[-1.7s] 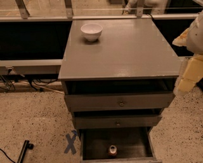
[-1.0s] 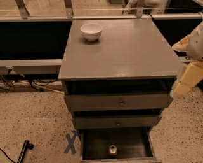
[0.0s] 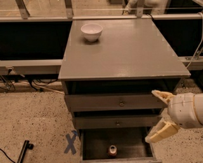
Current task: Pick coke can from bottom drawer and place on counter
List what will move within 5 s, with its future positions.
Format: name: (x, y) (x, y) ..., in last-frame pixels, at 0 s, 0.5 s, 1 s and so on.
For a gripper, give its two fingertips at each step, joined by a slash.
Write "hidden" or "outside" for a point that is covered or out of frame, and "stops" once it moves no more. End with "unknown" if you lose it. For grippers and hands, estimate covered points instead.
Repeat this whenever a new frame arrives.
robot gripper: (146, 140)/(152, 92) (138, 151)/(150, 109) (134, 155)/(150, 117) (133, 155)/(150, 122) (131, 151)/(149, 122) (128, 148)/(146, 122) (125, 152)/(142, 126) (124, 152)/(141, 127) (123, 155)/(138, 130) (122, 157)/(135, 132) (118, 159)/(128, 133)

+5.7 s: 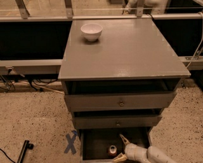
red coke can: (112, 151) (112, 151) (112, 151) (113, 149) (114, 145) (117, 143) (123, 142) (130, 138) (133, 135) (136, 125) (140, 113)
robot gripper: (113, 161)/(120, 135) (111, 159)/(118, 135) (109, 157)/(115, 138) (109, 154)/(114, 140) (111, 150)/(115, 139) (114, 147)/(118, 136) (121, 147)/(125, 134) (128, 143)/(132, 129) (131, 139)/(135, 126) (134, 130)/(137, 115) (138, 119)/(141, 102)

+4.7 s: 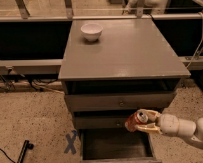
red coke can: (136, 121) (141, 110) (144, 102) (144, 93) (143, 81) (141, 68) (136, 53) (133, 48) (130, 45) (128, 43) (128, 44)
robot gripper: (135, 127)/(138, 111) (140, 116)/(143, 99) (143, 108)/(145, 90) (143, 99)/(145, 80) (142, 87)/(144, 67) (140, 74)/(142, 54) (135, 58)/(139, 39) (129, 50)/(135, 34) (126, 45)/(132, 32) (123, 43)/(129, 31) (124, 43)/(130, 32)

